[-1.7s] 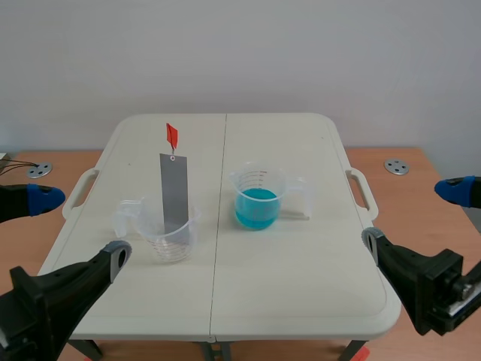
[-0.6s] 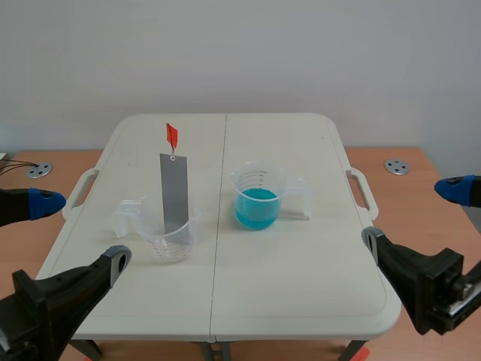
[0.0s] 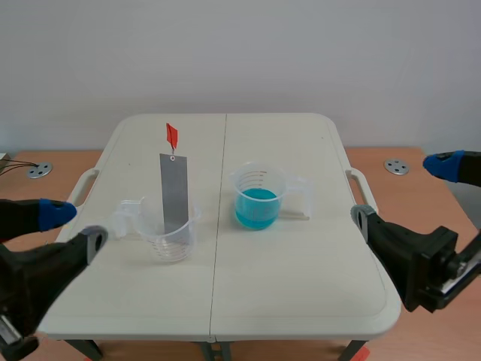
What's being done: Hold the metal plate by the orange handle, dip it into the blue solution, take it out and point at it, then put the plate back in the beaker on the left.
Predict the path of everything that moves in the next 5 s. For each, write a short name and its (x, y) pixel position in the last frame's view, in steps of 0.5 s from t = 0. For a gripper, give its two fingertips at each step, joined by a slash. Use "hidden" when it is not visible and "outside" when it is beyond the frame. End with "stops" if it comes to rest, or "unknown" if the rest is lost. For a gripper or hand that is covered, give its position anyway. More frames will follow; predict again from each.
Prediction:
metal plate with orange handle: (175, 192) (175, 192) (175, 192) (175, 192) (175, 192) (175, 192) (175, 192) (175, 192) (173, 193) (166, 191) (155, 193)
robot's left gripper: (72, 215)/(96, 230) (76, 229)/(76, 229) outside outside outside stops
robot's right gripper: (365, 209)/(432, 166) (315, 179)/(375, 136) (252, 159)/(307, 123) (208, 162)/(257, 130) (170, 148)/(219, 120) (144, 142)/(194, 115) (132, 144)/(180, 120) (146, 153)/(178, 137) (156, 143)/(169, 136) (161, 140)/(162, 140) (137, 148)/(138, 147)

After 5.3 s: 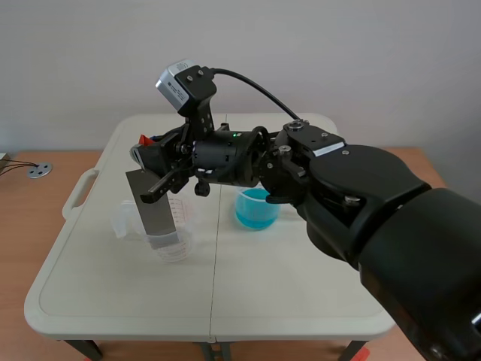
metal plate with orange handle: (152, 202) (146, 185) (142, 154) (161, 117) (204, 90) (253, 82) (264, 81) stops
robot's left gripper: outside outside outside outside outside (12, 359)/(12, 359) (89, 202)/(89, 202) (175, 185)/(175, 185) (220, 153)/(220, 153) (232, 146)/(232, 146) (232, 146)/(232, 146)
robot's right gripper: (137, 150)/(138, 149) (127, 132)/(128, 131) (125, 96)/(126, 96) (135, 27)/(137, 26) (200, 11)/(201, 11) (259, 2)/(260, 2) (270, 8)/(272, 7) stops

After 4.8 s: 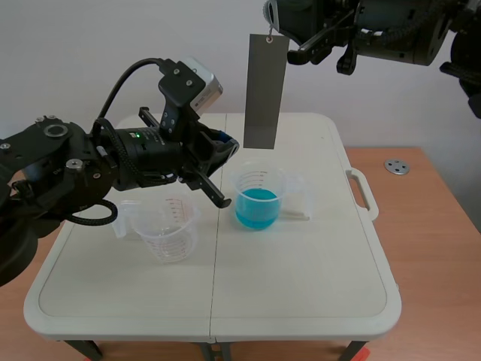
metal plate with orange handle: (265, 83) (265, 83) (265, 83) (268, 89) (273, 102) (268, 122) (262, 145) (260, 165) (259, 173) stops
robot's left gripper: (232, 146)/(232, 146) (210, 140)/(210, 140) (82, 185)/(82, 185) outside outside stops
robot's right gripper: (272, 7)/(274, 6) (272, 7)/(273, 6) (272, 7)/(273, 6) (276, 19)/(277, 18) (280, 36)/(281, 35) (273, 67)/(274, 67) (267, 94)/(268, 93) (262, 123)/(263, 123) (261, 128)/(262, 128) stops

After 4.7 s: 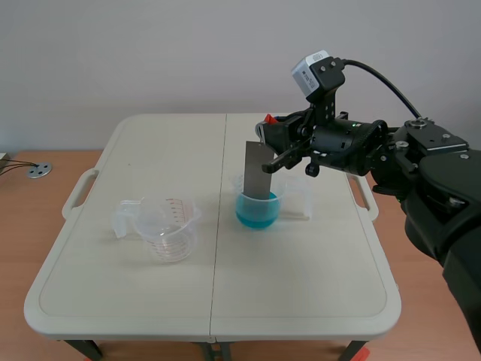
metal plate with orange handle: (259, 173) (259, 173) (259, 172) (259, 168) (259, 145) (259, 121) (259, 102) (258, 89) (258, 81) stops
robot's left gripper: outside outside outside outside outside outside outside (45, 176)/(45, 176) (169, 162)/(169, 162) (207, 149)/(207, 149) (220, 151)/(220, 151)
robot's right gripper: (261, 128)/(262, 128) (261, 128)/(262, 128) (261, 128)/(262, 128) (265, 125)/(266, 125) (267, 97)/(268, 96) (268, 70)/(269, 70) (260, 36)/(261, 36) (265, 8)/(266, 8) stops

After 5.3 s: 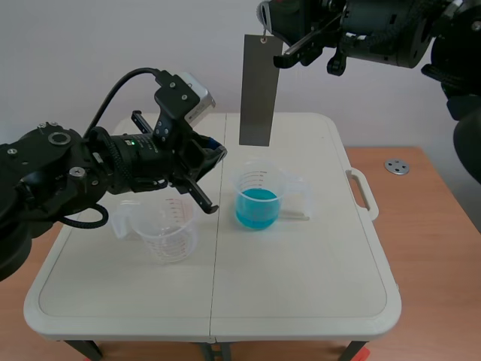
metal plate with orange handle: (259, 81) (259, 81) (259, 81) (247, 84) (218, 90) (188, 96) (155, 106) (127, 120) (127, 126) (134, 134) (138, 142)
robot's left gripper: (221, 151)/(221, 151) (206, 142)/(206, 142) (32, 126)/(32, 126) outside outside outside outside outside outside stops
robot's right gripper: (265, 8)/(266, 8) (265, 8)/(266, 8) (265, 8)/(266, 8) (265, 8)/(266, 8) (253, 14)/(254, 14) (206, 22)/(207, 21) (133, 28)/(134, 27) (104, 40)/(105, 39) (99, 43)/(101, 43) (111, 60)/(112, 59) (114, 63)/(115, 62)

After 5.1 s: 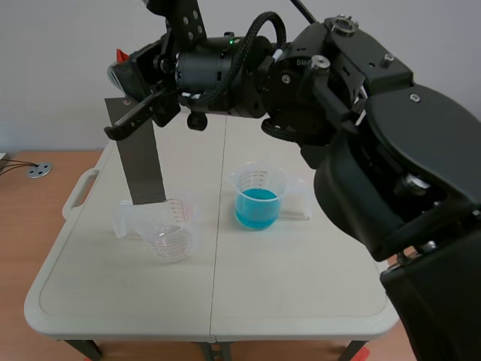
metal plate with orange handle: (139, 143) (149, 168) (153, 188) (158, 203) (164, 207) (174, 201) stops
robot's left gripper: outside outside outside outside outside outside outside outside outside/(44, 257) (12, 163)/(80, 202) (38, 156)/(103, 202)
robot's right gripper: (117, 71)/(119, 71) (135, 107)/(136, 106) (145, 139)/(146, 138) (143, 160)/(144, 159) (148, 159)/(153, 157) (152, 154)/(202, 137) (170, 135)/(228, 119) (209, 141)/(266, 113) (269, 165)/(326, 136) (316, 174)/(377, 145) (324, 195)/(389, 162)

